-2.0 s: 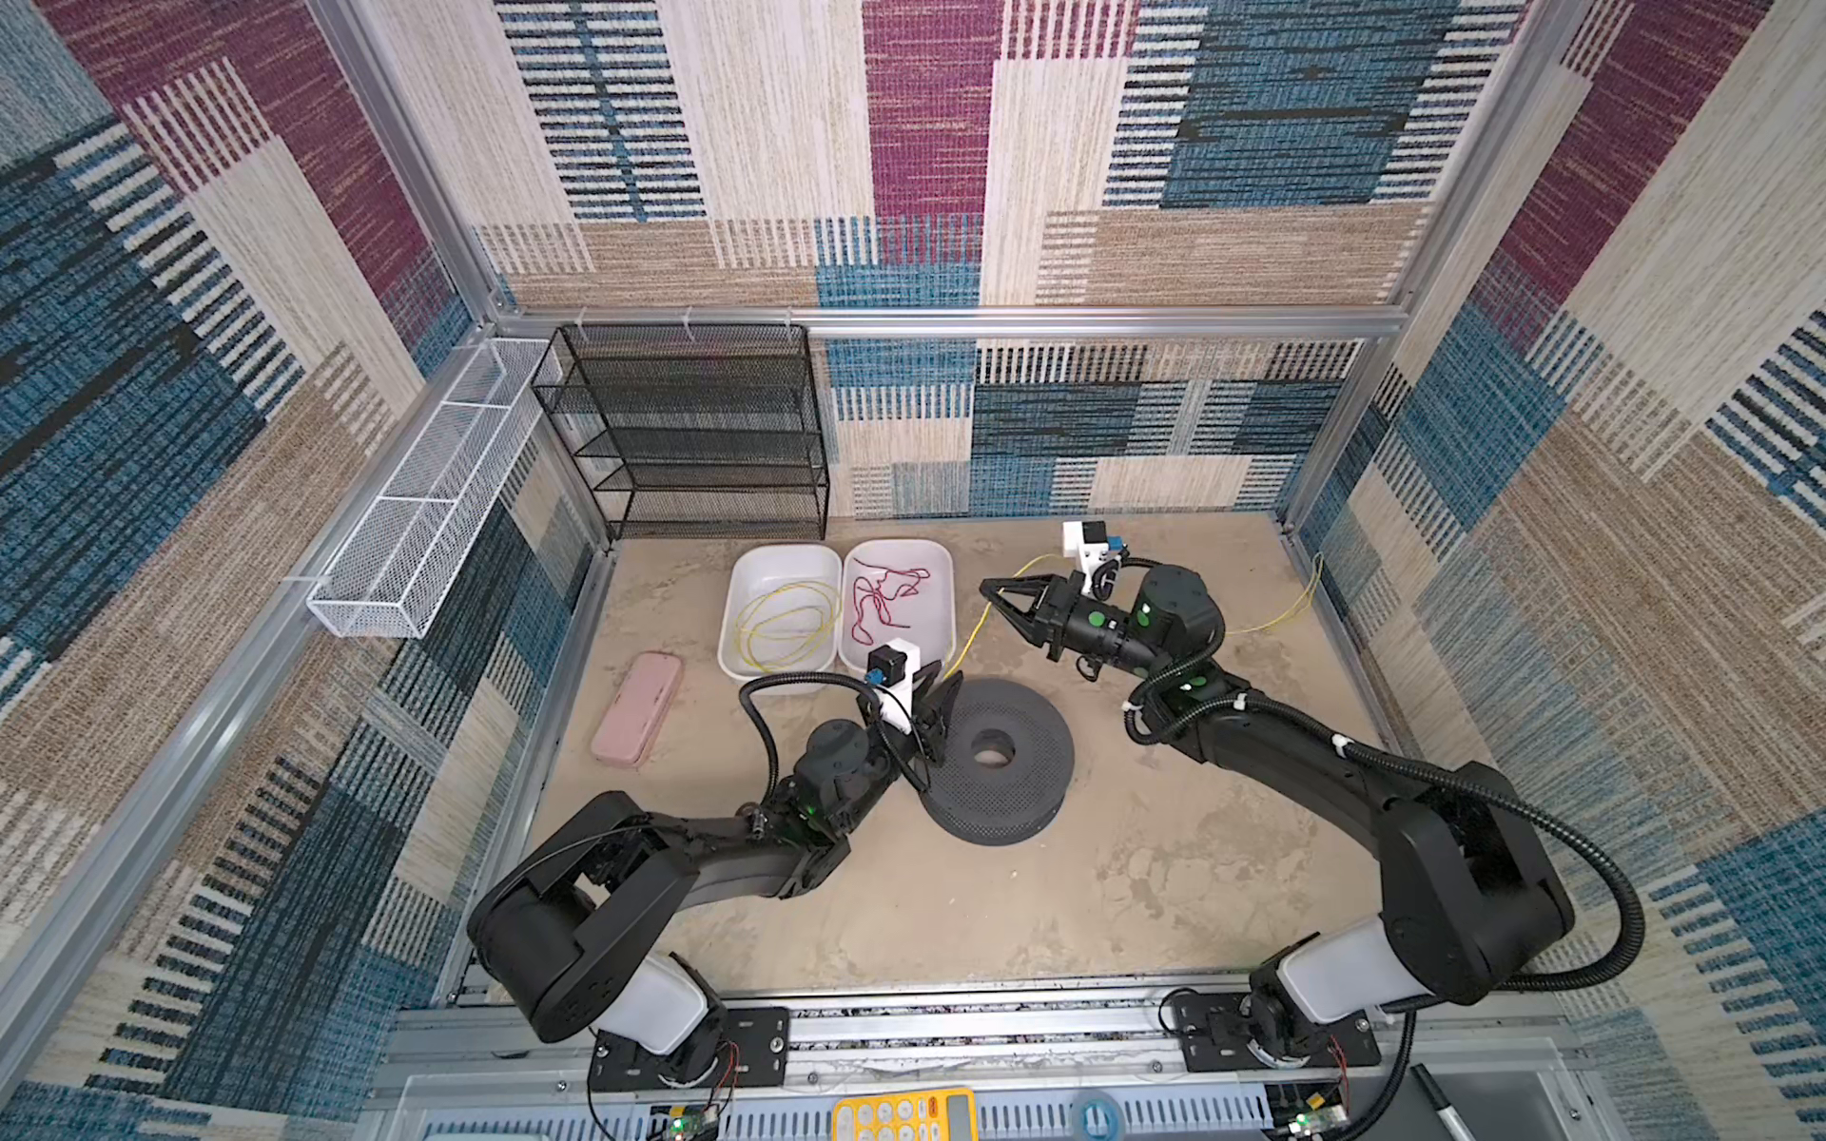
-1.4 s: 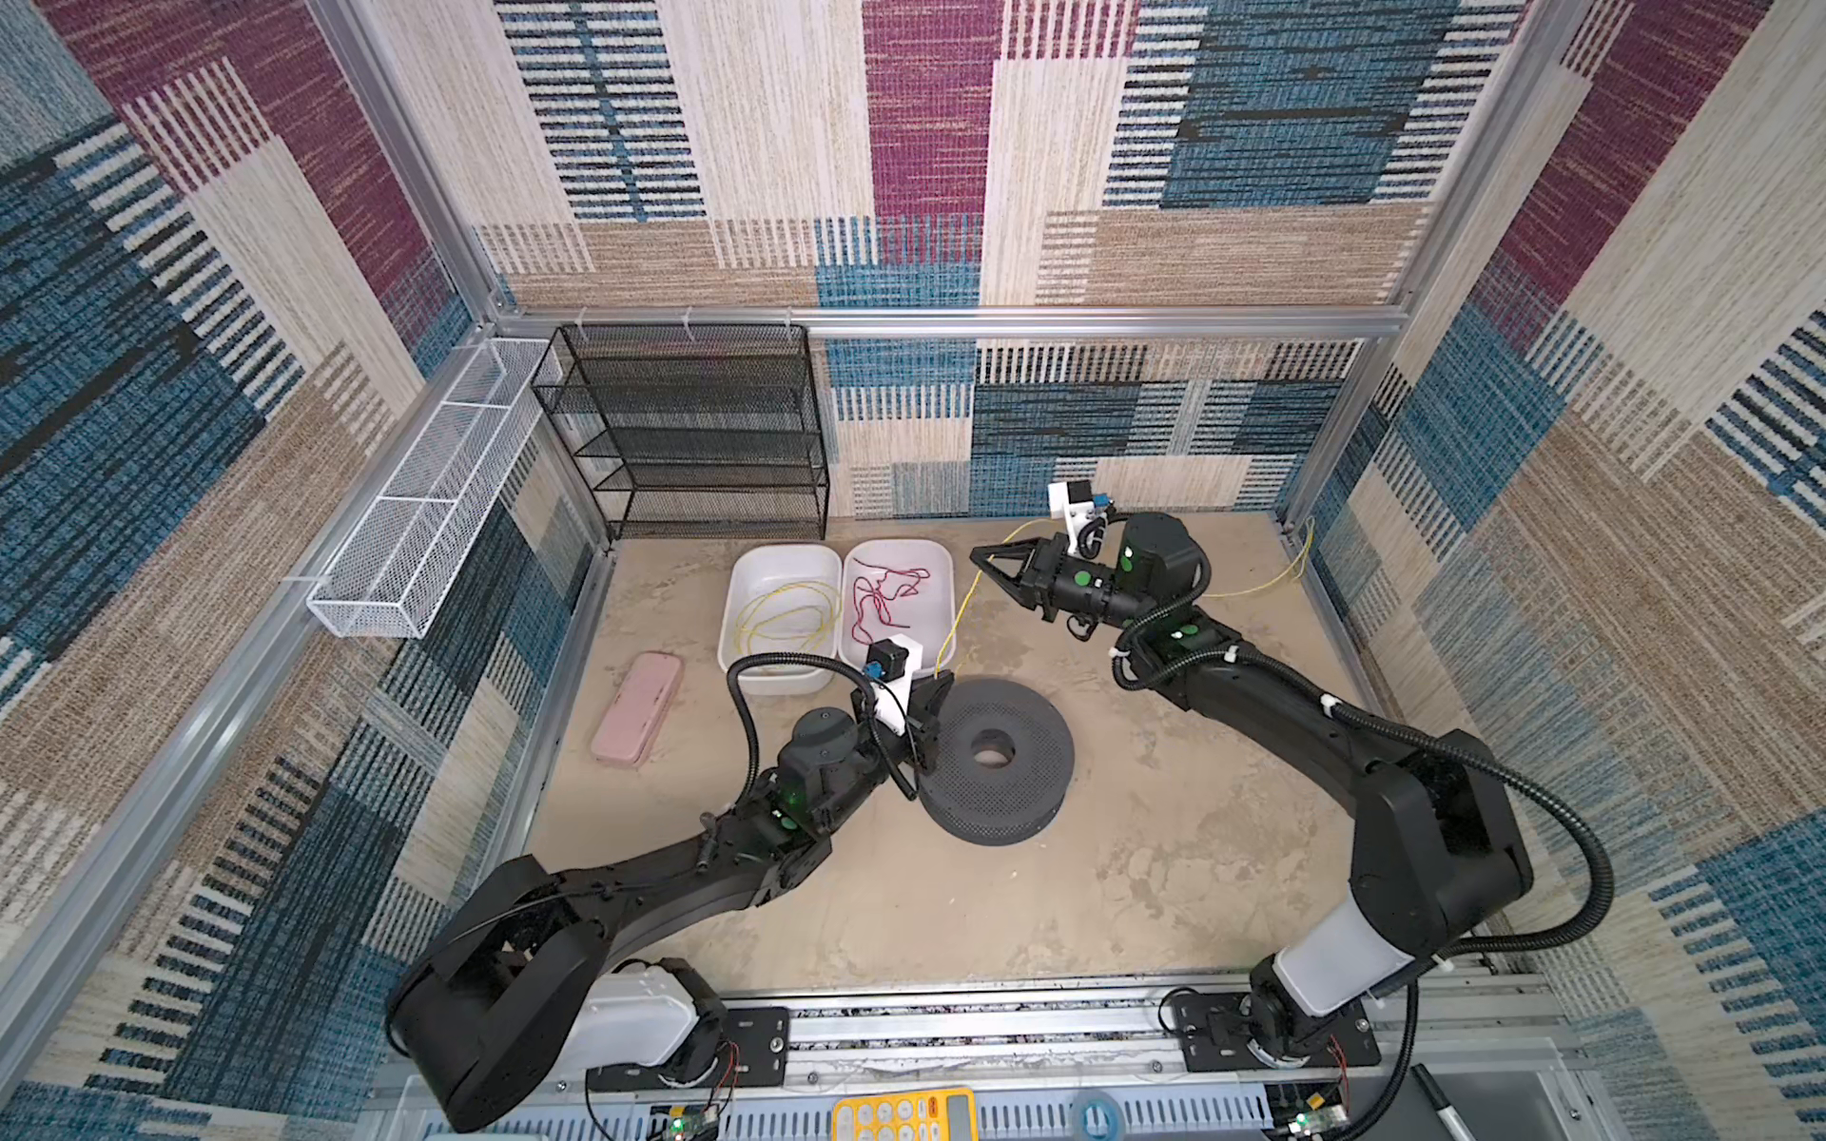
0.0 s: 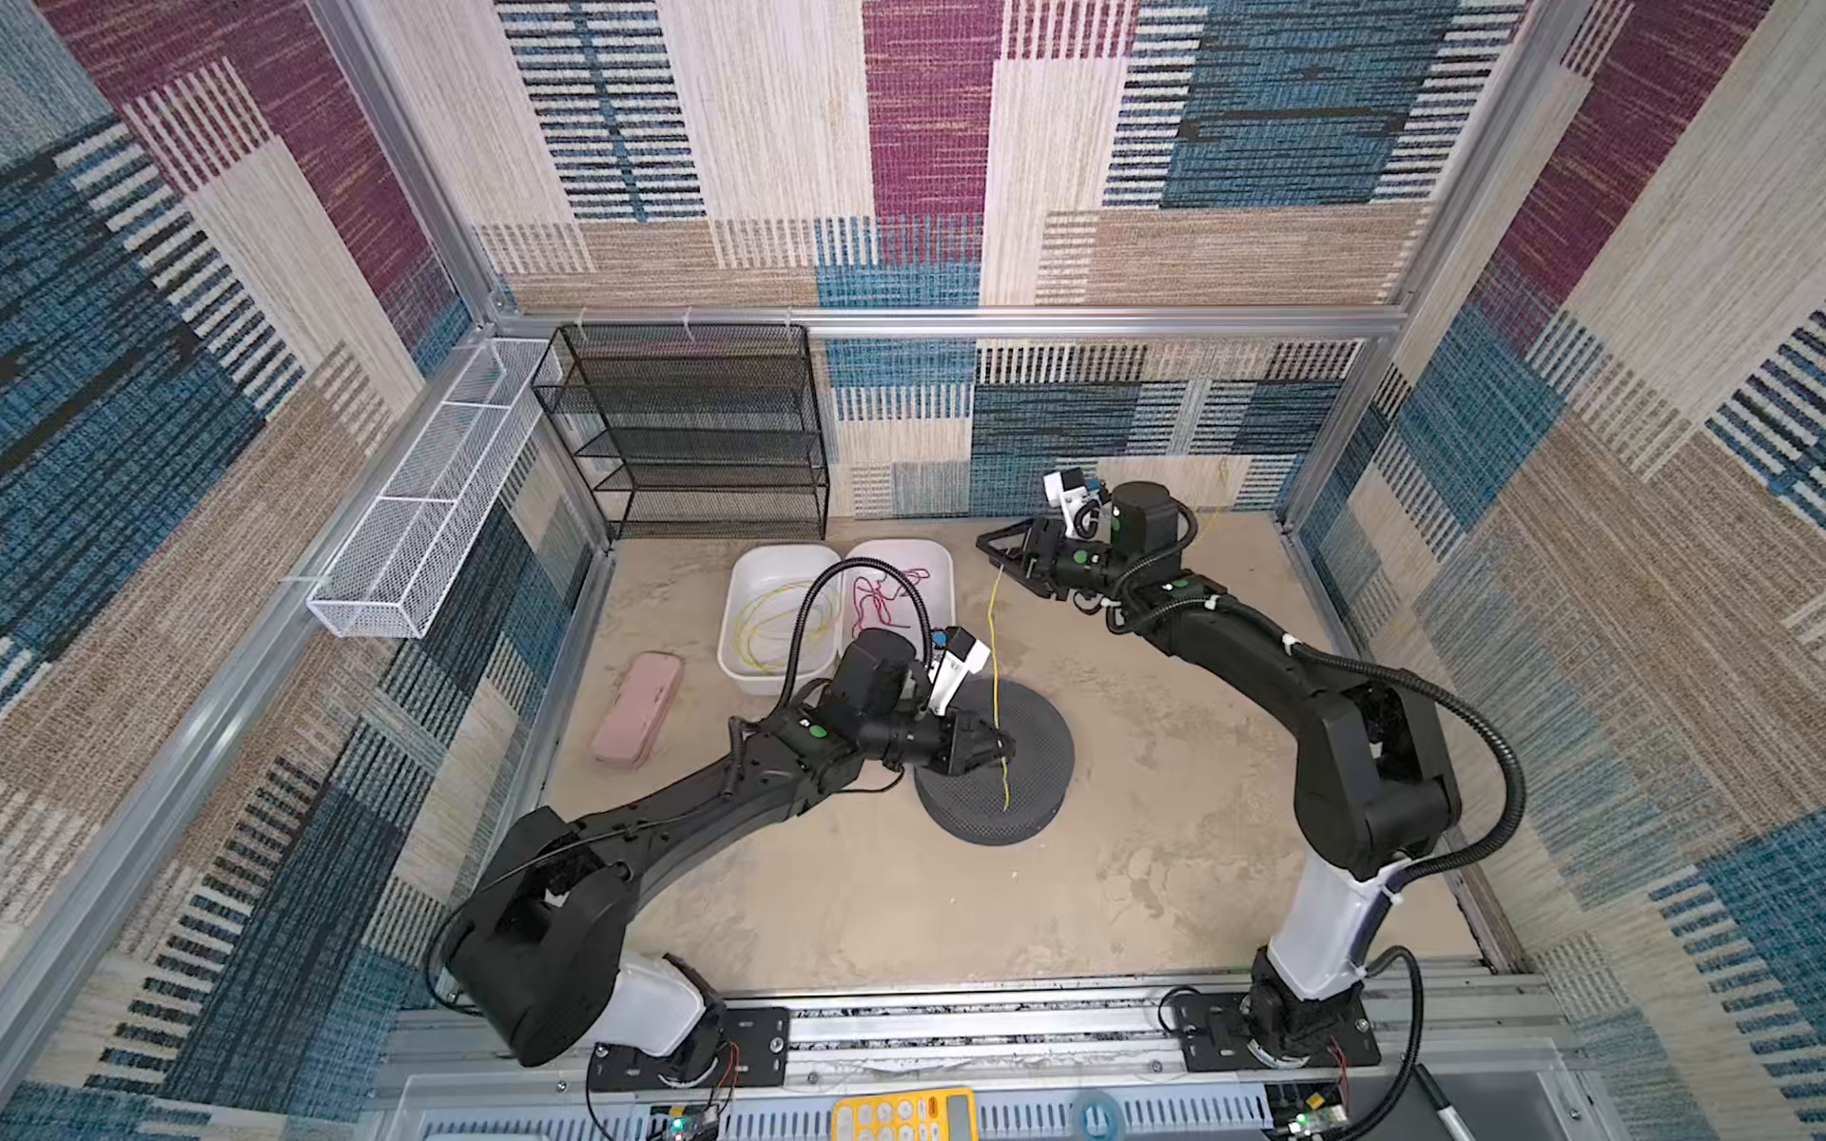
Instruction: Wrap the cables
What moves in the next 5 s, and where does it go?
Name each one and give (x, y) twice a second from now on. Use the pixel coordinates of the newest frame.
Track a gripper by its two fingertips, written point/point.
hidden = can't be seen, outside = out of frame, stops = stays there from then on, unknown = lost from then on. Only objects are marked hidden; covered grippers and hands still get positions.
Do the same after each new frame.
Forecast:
long yellow cable: (1024, 576) (1064, 600) (1075, 617) (1075, 615) (1079, 608) (1083, 600) (1083, 598) (1075, 593) (1058, 594) (1044, 600) (1040, 611)
robot's left gripper: (1013, 748)/(1014, 748) (1019, 720)/(1020, 720) (1023, 712)/(1023, 712) (1019, 716)/(1020, 716) (996, 729)/(1019, 732) (989, 739)/(1013, 754) (1002, 736)/(1016, 746) (1010, 739)/(1012, 741) (989, 750)/(991, 751) (966, 778)/(980, 787) (907, 657)/(941, 662)
robot's right gripper: (978, 541)/(989, 556) (1014, 590)/(1030, 607) (1000, 653)/(1009, 661) (996, 658)/(998, 660) (1000, 658)/(1001, 658) (1005, 646)/(1005, 647) (1008, 640)/(1008, 641) (1003, 622)/(1004, 623) (988, 619)/(989, 620) (982, 612)/(982, 613) (970, 672)/(971, 673)

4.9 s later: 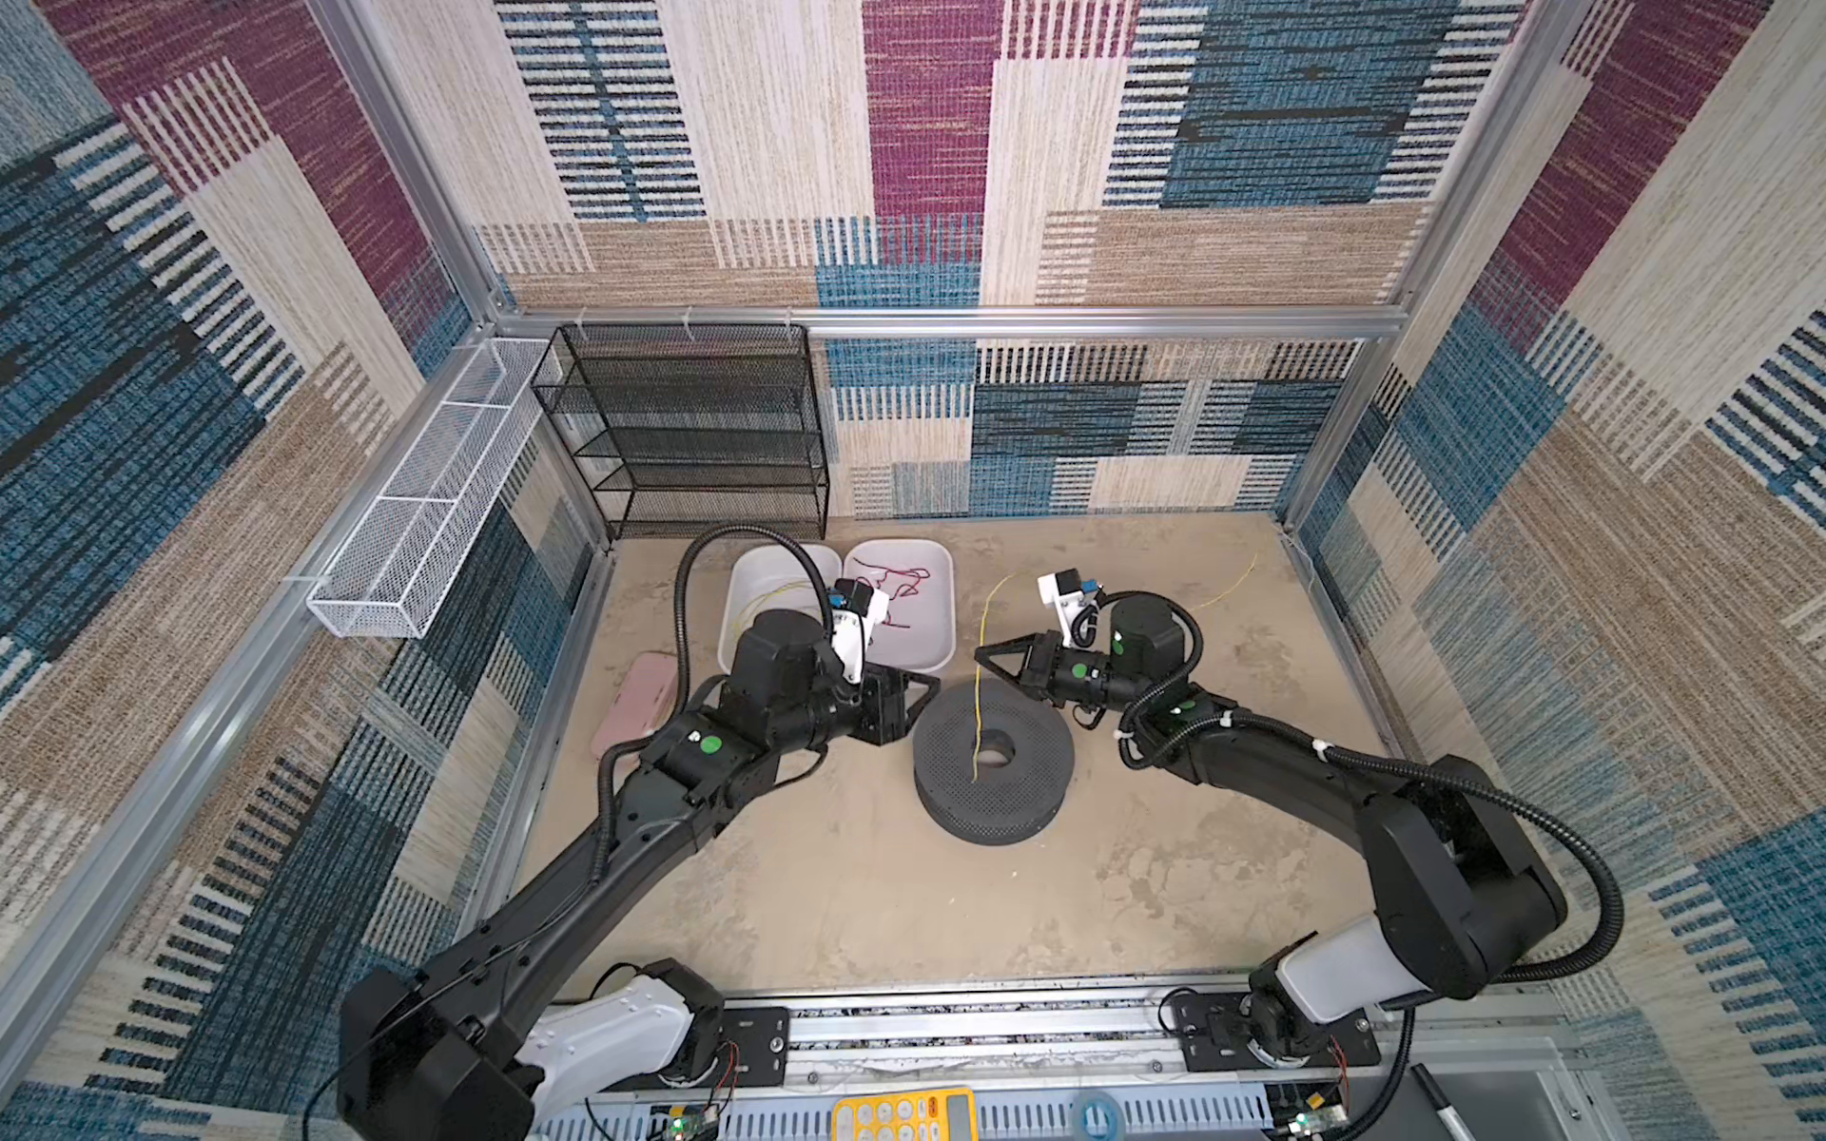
long yellow cable: (1044, 605) (1021, 636) (1021, 636) (1021, 636) (1021, 629) (1009, 624) (979, 622) (974, 626) (990, 628) (1004, 599) (999, 608)
robot's left gripper: (906, 679)/(939, 687) (971, 636)/(998, 636) (973, 639)/(999, 640) (979, 647)/(1000, 647) (991, 648)/(993, 648) (939, 652)/(940, 652) (907, 671)/(909, 671) (898, 686)/(900, 686) (888, 695)/(889, 695) (868, 708)/(870, 709) (854, 713)/(855, 714)
robot's right gripper: (976, 655)/(976, 655) (962, 701)/(962, 701) (958, 706)/(958, 706) (952, 708)/(952, 708) (946, 710)/(947, 710) (997, 679)/(1015, 683) (1127, 621)/(1154, 648) (1121, 586)/(1143, 608) (1131, 567)/(1133, 569) (1205, 469)/(1206, 470) (1223, 468)/(1223, 470)

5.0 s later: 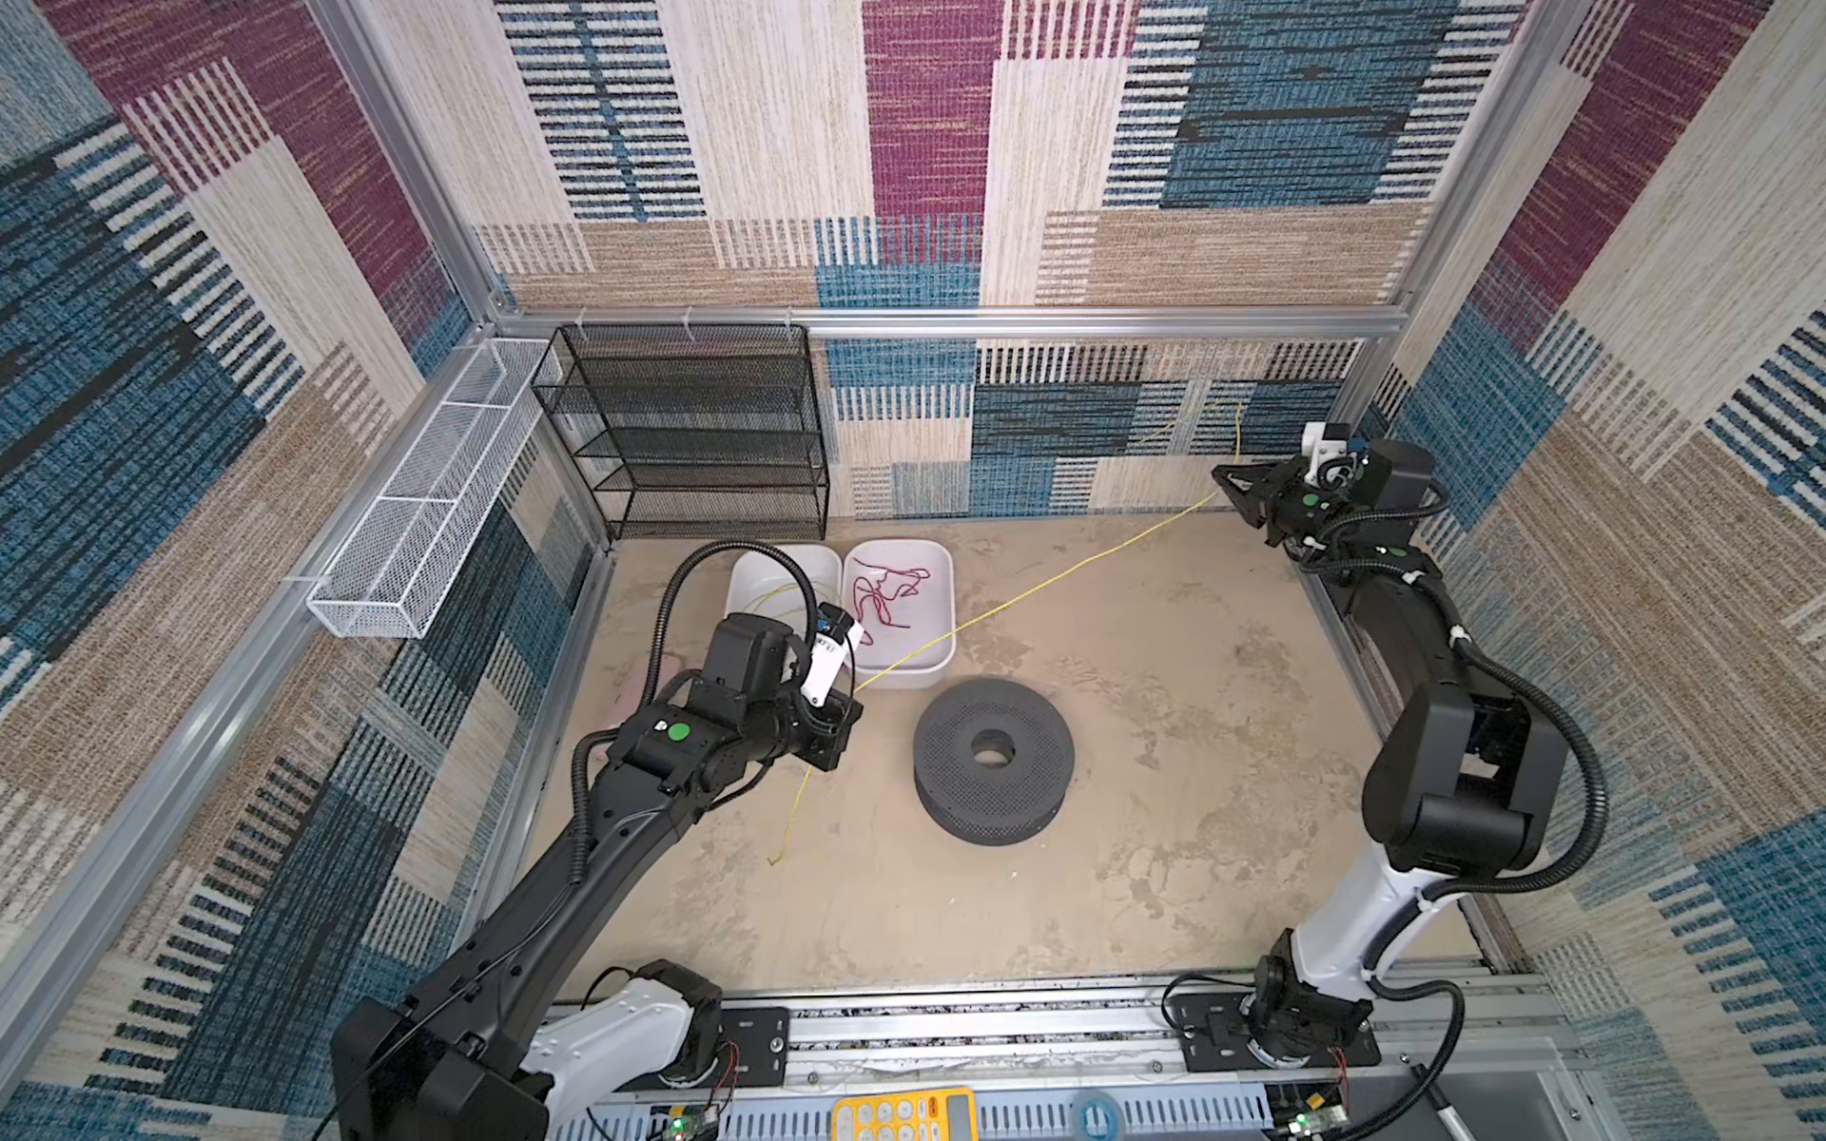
long yellow cable: (999, 608) (999, 567) (948, 644) (952, 671) (956, 676) (956, 676) (936, 699) (904, 676) (930, 693) stops
robot's left gripper: (854, 713)/(855, 714) (811, 688)/(847, 703) (989, 624)/(1020, 647) (1117, 583)/(1141, 606) (1146, 598)/(1153, 606) (1155, 605)/(1157, 607) (1104, 596)/(1105, 597) (1039, 573)/(1040, 574) stops
robot's right gripper: (1223, 468)/(1223, 470) (1239, 488)/(1240, 489) (1166, 538)/(1167, 539) (1154, 563)/(1155, 564) (1153, 565)/(1154, 566) (1150, 567)/(1151, 568) (1154, 545)/(1168, 558) (1194, 560)/(1209, 585) (1145, 553)/(1157, 566) (1132, 553)/(1143, 561) (1126, 550)/(1135, 556)

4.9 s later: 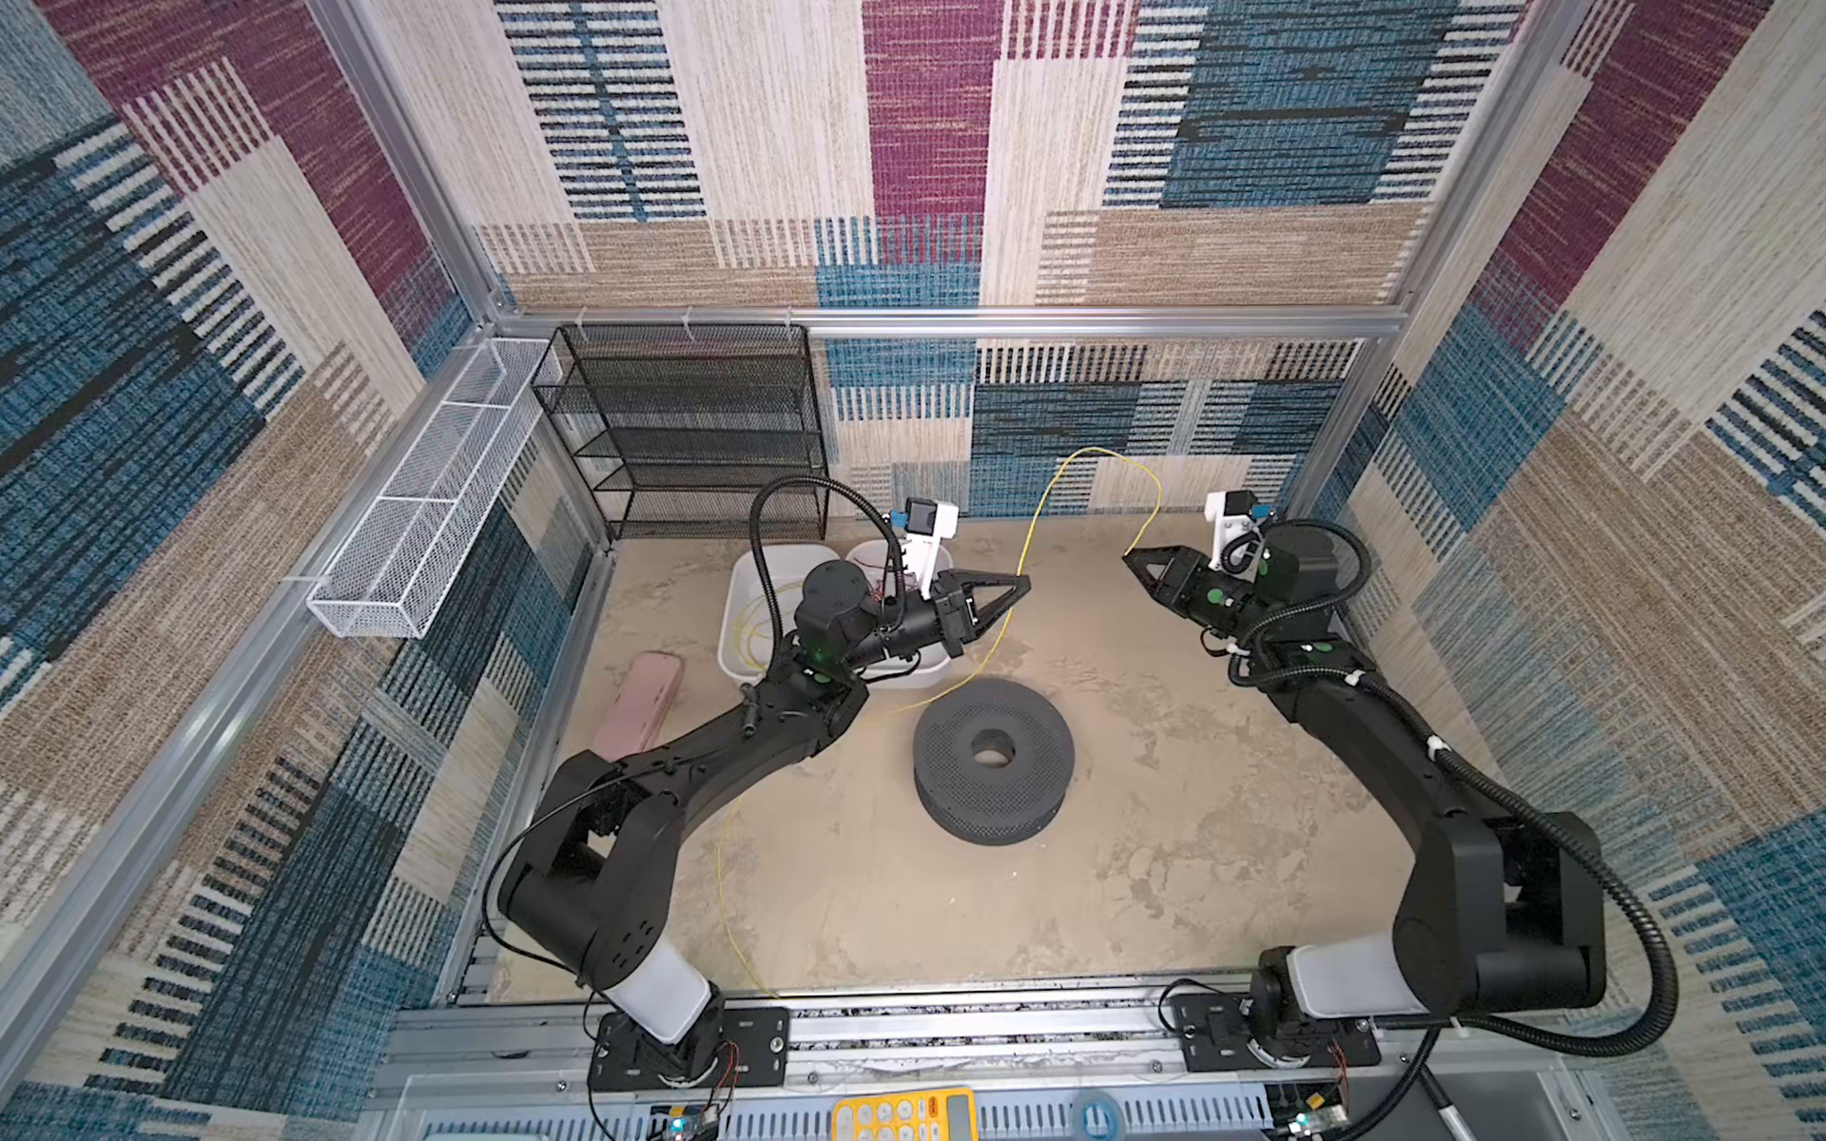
long yellow cable: (930, 696) (930, 699) (930, 696) (930, 696) (930, 699) (930, 702) (919, 710) (873, 722) (856, 713) (841, 697) (861, 700)
robot's left gripper: (1027, 583)/(1028, 583) (1028, 583)/(1028, 583) (1028, 580)/(1029, 581) (1028, 581)/(1028, 582) (1026, 583)/(1027, 583) (1026, 587)/(1027, 587) (992, 602)/(993, 603) (935, 642)/(937, 643) (922, 656)/(923, 657) (919, 640)/(921, 640) (945, 618)/(947, 619)
robot's right gripper: (1126, 553)/(1136, 560) (1131, 562)/(1136, 566) (1137, 564)/(1148, 570) (1128, 540)/(1137, 546) (1130, 531)/(1141, 537) (1126, 530)/(1133, 534) (1155, 553)/(1157, 553) (1171, 570)/(1178, 570) (1155, 578)/(1190, 587) (1138, 571)/(1150, 602) (1017, 599)/(1027, 621)

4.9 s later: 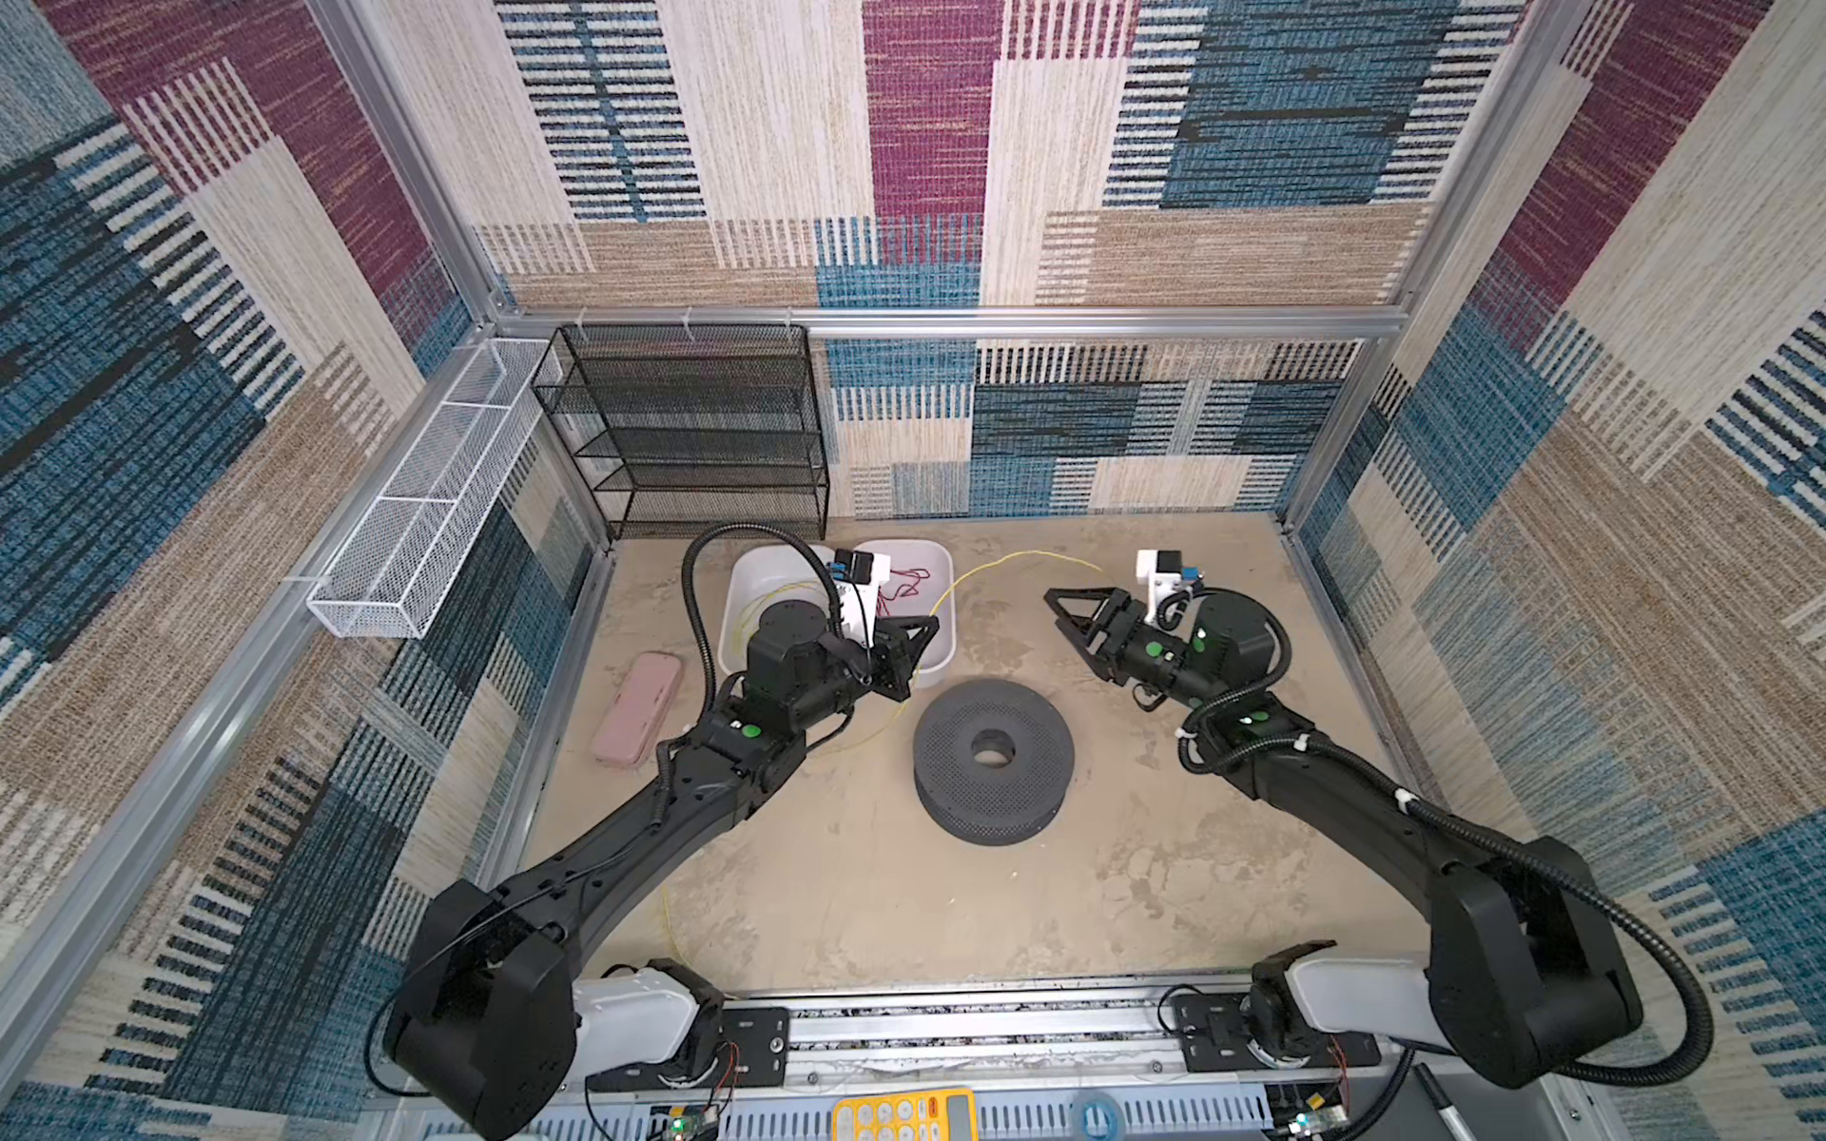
long yellow cable: (850, 699) (906, 704) (978, 699) (1039, 681) (1044, 670) (1043, 670) (1013, 605) (1050, 550) (1105, 546) (1132, 545) (1141, 550)
robot's left gripper: (935, 622)/(937, 623) (983, 628)/(984, 629) (950, 619)/(983, 634) (777, 715)/(831, 710) (786, 823)/(827, 809) (819, 821)/(822, 820) (859, 728)/(860, 728) (937, 619)/(939, 619) (1004, 618)/(1006, 618) (1020, 638)/(1022, 639) (1006, 661)/(1027, 671)
robot's right gripper: (1048, 594)/(1058, 618) (975, 600)/(980, 609) (1056, 561)/(1056, 562) (1116, 543)/(1117, 544) (1109, 546)/(1110, 547) (1108, 552)/(1109, 553) (1130, 551)/(1136, 563) (1143, 592)/(1157, 630) (1053, 598)/(1065, 610) (987, 599)/(992, 603) (996, 599)/(997, 600)

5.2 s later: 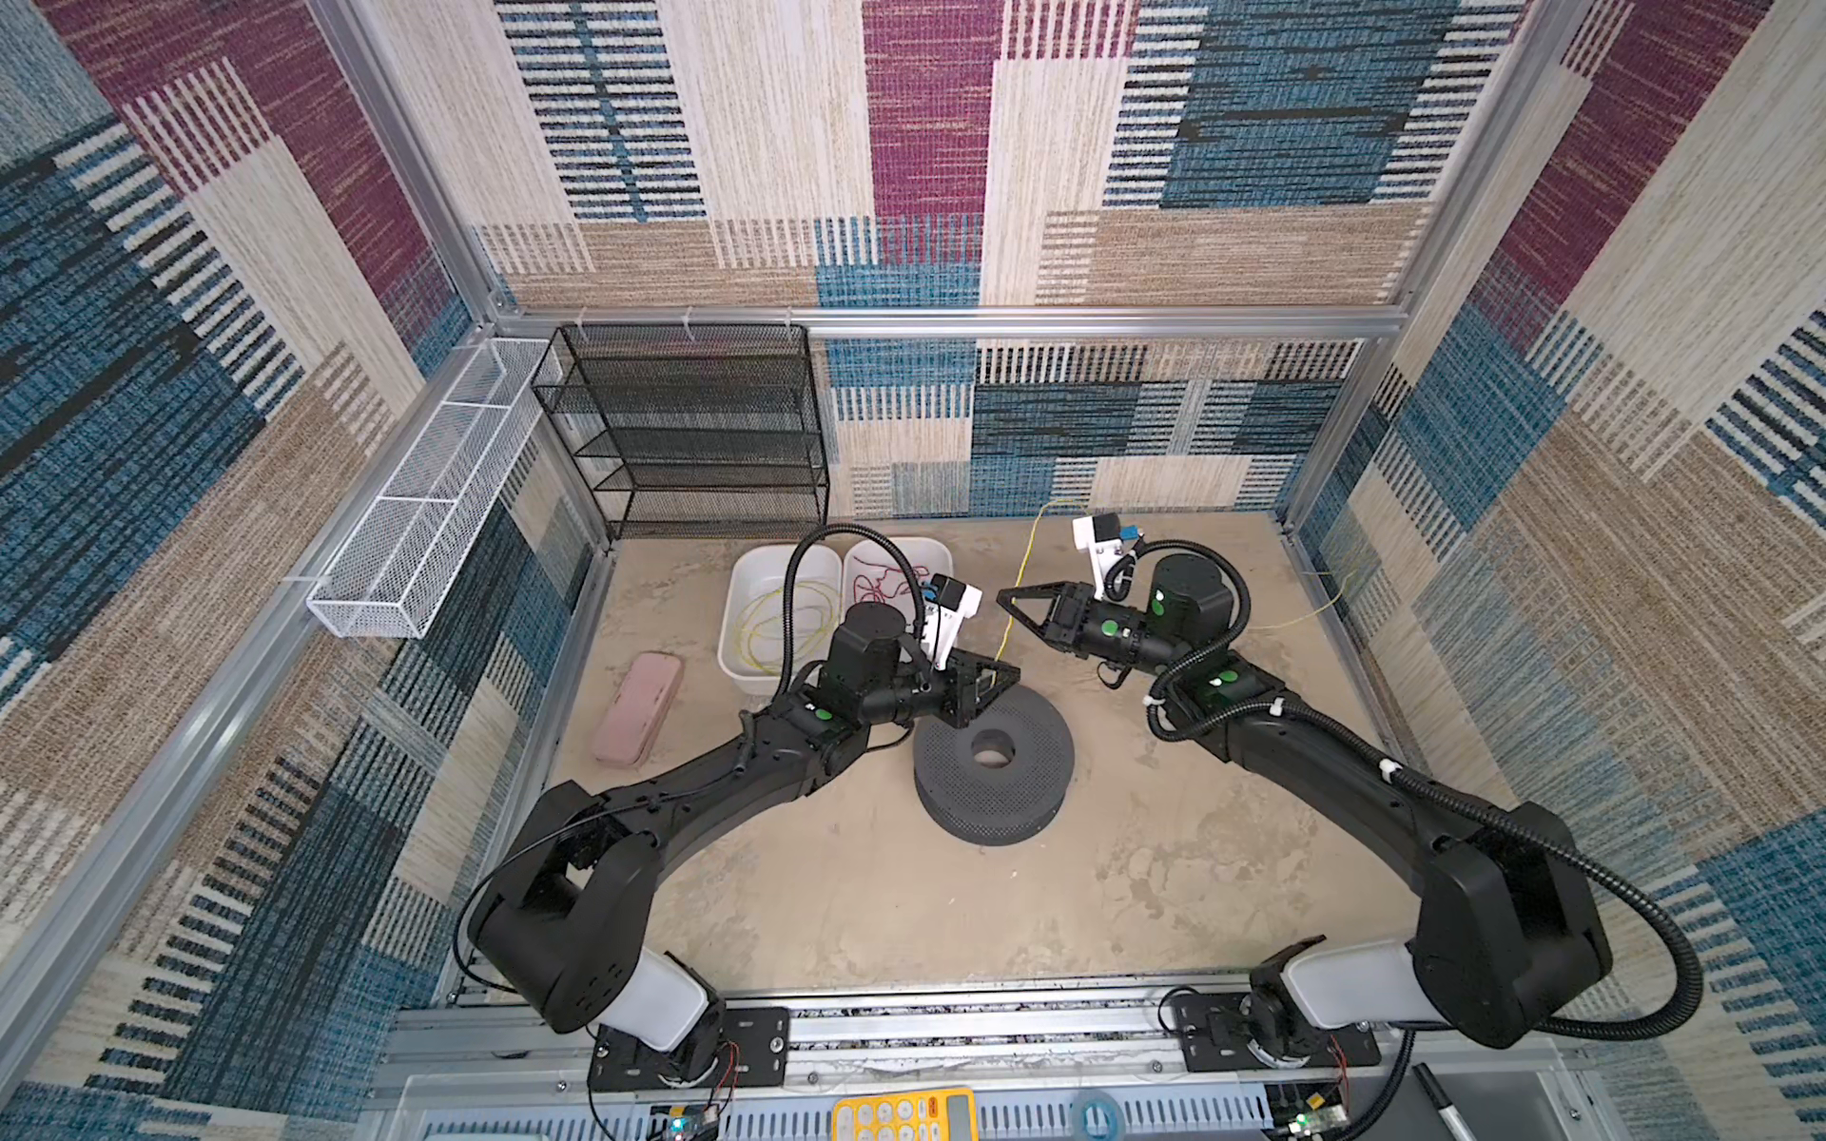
long yellow cable: (1144, 553) (1140, 555) (1110, 563) (1099, 560) (1129, 561) (1141, 593) (1142, 593) (1148, 593) (1156, 588) stops
dark grey spool: (993, 759) (993, 759) (993, 759) (993, 759) (993, 759) (993, 759) (994, 756) (995, 741) (962, 718) (933, 702) (927, 699)
robot's left gripper: (1010, 670)/(1019, 675) (1009, 678)/(1010, 679) (1014, 669)/(1016, 669) (1016, 673)/(1018, 673) (956, 687)/(981, 697) (895, 747)/(926, 743) (927, 755)/(943, 749) (946, 723)/(947, 722) (924, 675)/(926, 675) (940, 687)/(943, 687) (956, 697)/(960, 697)
robot's right gripper: (999, 596)/(1000, 597) (998, 598)/(1002, 601) (994, 633)/(1001, 639) (992, 630)/(992, 631) (1016, 616)/(1017, 617) (1022, 655)/(1023, 655) (1028, 657)/(1028, 658) (1033, 654)/(1034, 655) (1040, 642)/(1041, 642) stops

